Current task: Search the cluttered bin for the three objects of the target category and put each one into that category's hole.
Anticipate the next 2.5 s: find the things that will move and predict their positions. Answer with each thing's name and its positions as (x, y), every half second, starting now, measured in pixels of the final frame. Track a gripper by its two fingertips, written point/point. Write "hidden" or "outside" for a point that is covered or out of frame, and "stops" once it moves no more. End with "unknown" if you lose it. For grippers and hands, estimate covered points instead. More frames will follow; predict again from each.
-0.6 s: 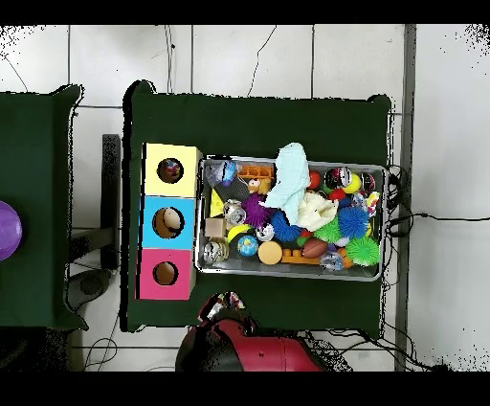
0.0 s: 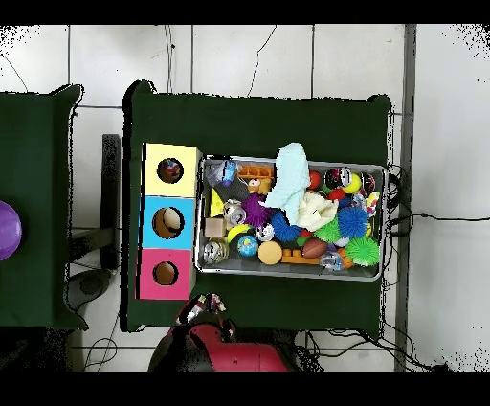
multicolored rope toy: (204, 309) (186, 315) (175, 321) (169, 327) (165, 321) (163, 313)
gripper: (214, 304)/(214, 304) (198, 310)/(198, 310) (189, 316)/(189, 316) (180, 323)/(181, 323) (179, 316)/(179, 316) (180, 309)/(180, 309)

